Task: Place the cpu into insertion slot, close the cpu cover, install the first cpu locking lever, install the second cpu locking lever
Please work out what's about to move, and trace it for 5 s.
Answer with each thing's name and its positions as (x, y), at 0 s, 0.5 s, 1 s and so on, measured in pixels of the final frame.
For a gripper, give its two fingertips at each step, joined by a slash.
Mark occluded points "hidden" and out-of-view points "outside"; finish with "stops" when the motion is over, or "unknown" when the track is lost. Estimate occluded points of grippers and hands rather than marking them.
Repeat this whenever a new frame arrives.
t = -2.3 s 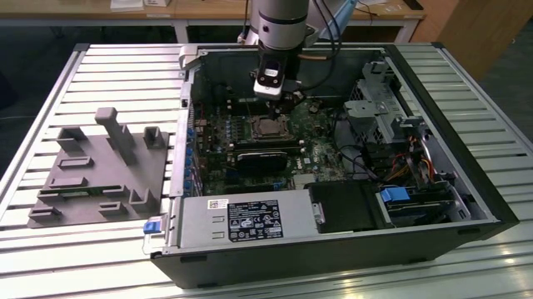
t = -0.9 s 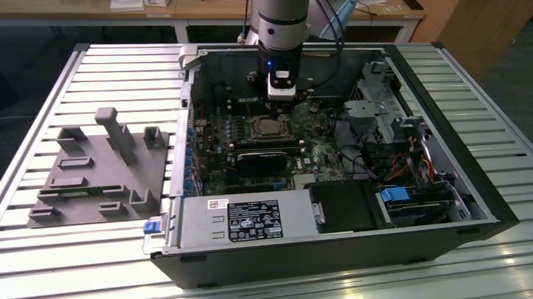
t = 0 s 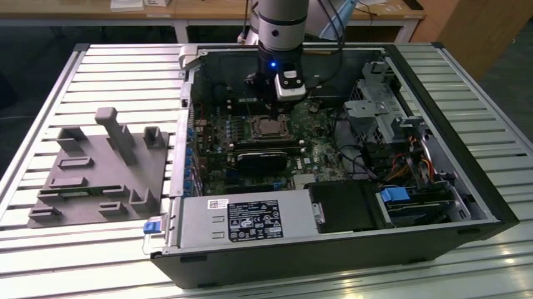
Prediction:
gripper: (274, 121)/(274, 120) (274, 121)/(274, 121) (274, 121)/(274, 121) (273, 121)/(272, 121) (271, 121)/(271, 121) (271, 120)/(271, 120) (271, 120)/(271, 120) (271, 120)/(271, 120) (270, 120)/(269, 120) (265, 121)/(265, 121) (260, 121)/(260, 121)

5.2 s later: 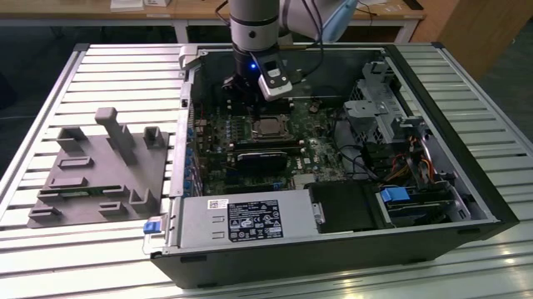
gripper: (258, 121)/(258, 121) (252, 121)/(252, 121) (248, 121)/(248, 121) (247, 120)/(247, 120) (247, 118)/(247, 118) (247, 118)/(247, 118) (246, 118)/(246, 118) (243, 116)/(243, 116) (241, 111)/(241, 111) (240, 106)/(240, 106) (239, 104)/(239, 104)

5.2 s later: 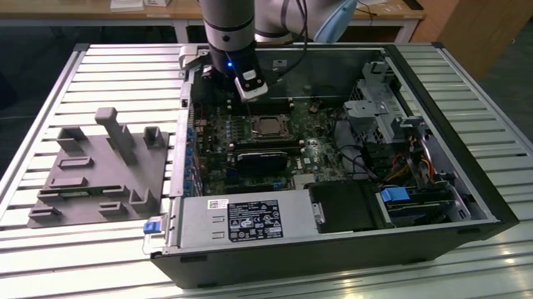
metal cpu locking lever: (249, 107) (254, 108) (259, 109) (264, 109) stops
gripper: (240, 104)/(240, 104) (243, 104)/(243, 104) (248, 104)/(248, 104) (254, 104)/(254, 104) (256, 103)/(256, 103) (257, 103)/(257, 103) (262, 104)/(262, 104) (266, 104)/(266, 104) stops

